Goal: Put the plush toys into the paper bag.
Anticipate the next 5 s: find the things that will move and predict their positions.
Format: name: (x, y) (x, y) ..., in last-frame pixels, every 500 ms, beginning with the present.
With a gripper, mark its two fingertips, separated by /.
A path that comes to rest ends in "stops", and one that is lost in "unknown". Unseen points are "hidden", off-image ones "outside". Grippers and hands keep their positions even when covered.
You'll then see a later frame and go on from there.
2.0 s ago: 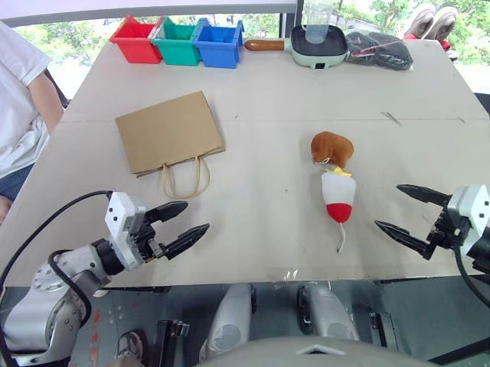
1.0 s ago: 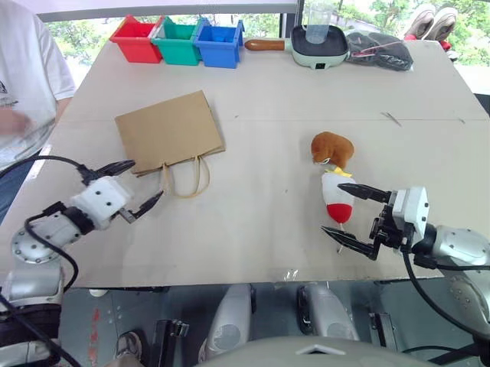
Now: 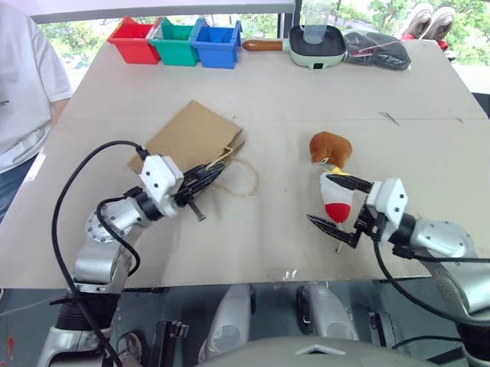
brown paper bag: (188, 145) (229, 175) (225, 169) (222, 170) (222, 165) (224, 158) (222, 155) (228, 159) (222, 170) (230, 169) (238, 168)
white and red plush toy: (338, 196) (338, 196) (332, 194) (330, 193) (332, 195) (335, 196) (328, 177) (264, 160) hidden hidden hidden
brown plush toy: (332, 149) (332, 149) (324, 149) (322, 149) (325, 149) (328, 149) (327, 149) (327, 149) (327, 149) (308, 148) (289, 147)
left gripper: (221, 164)/(225, 165) (258, 154)/(261, 157) (224, 112)/(227, 114) (207, 117)/(209, 119) (220, 123)/(222, 125) (229, 115)/(231, 118) (237, 110)/(239, 112) (253, 112)/(256, 115) (260, 127)/(262, 129) (260, 120)/(263, 122) (261, 113)/(264, 116)
right gripper: (325, 176)/(306, 216) (249, 184)/(241, 203) (227, 181)/(223, 194) (220, 177)/(217, 188) (267, 159)/(248, 191) (337, 176)/(319, 199) (337, 177)/(328, 185) (266, 154)/(260, 164) (224, 161)/(220, 169) (239, 151)/(234, 162) (255, 141)/(248, 154)

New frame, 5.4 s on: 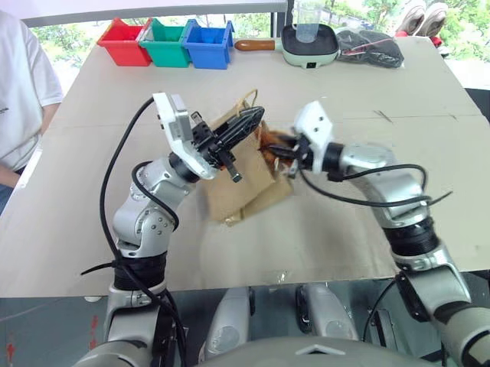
brown paper bag: (245, 167) (234, 176) (229, 172) (239, 155) (236, 148) (231, 150) (232, 147) (230, 134) (227, 121) (268, 122) (274, 124)
white and red plush toy: hidden hidden hidden hidden hidden hidden hidden hidden (245, 122) (282, 132) (286, 132)
brown plush toy: (274, 147) hidden (253, 175) hidden (254, 131) (248, 133) (247, 130) (237, 120) (226, 110) (267, 117) (273, 117)
left gripper: (262, 107)/(264, 110) (263, 113)/(265, 116) (232, 112)/(235, 114) (237, 72)/(239, 75) (204, 113)/(206, 115) (198, 131)/(201, 133) (188, 130)/(191, 132) (166, 95)/(169, 97) (144, 60)/(147, 62) (206, 68)/(208, 71) (206, 91)/(216, 101)
right gripper: (268, 134)/(259, 148) (234, 167)/(231, 179) (262, 168)/(254, 189) (330, 164)/(313, 176) (317, 158)/(304, 164) (267, 119)/(264, 122) (249, 99)/(246, 102) (261, 63)/(257, 67) (273, 27)/(269, 32) (299, 62)/(295, 67) (330, 106)/(309, 119)

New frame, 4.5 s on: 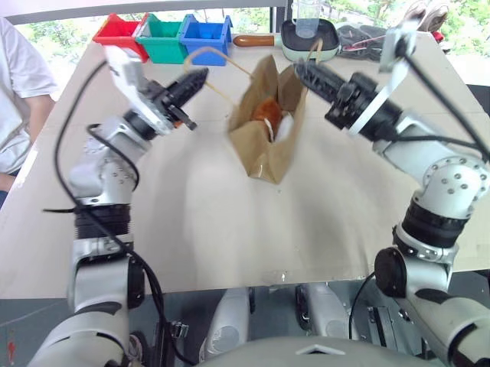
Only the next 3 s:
brown paper bag: (268, 122) (274, 124) (276, 124) (270, 115) (277, 113) (297, 122) (291, 141)
brown plush toy: (267, 117) (273, 117) (274, 117) (263, 111) hidden hidden (292, 136)
left gripper: (206, 68)/(208, 71) (206, 91)/(216, 101) (237, 132)/(260, 150) (247, 128)/(271, 146) (256, 135)/(261, 137) (250, 128)/(255, 131) (226, 127)/(231, 139)
right gripper: (299, 62)/(295, 67) (330, 106)/(309, 119) (305, 138)/(302, 142) (263, 141)/(260, 145) (306, 159)/(303, 164) (348, 154)/(322, 188) (380, 160)/(348, 192)

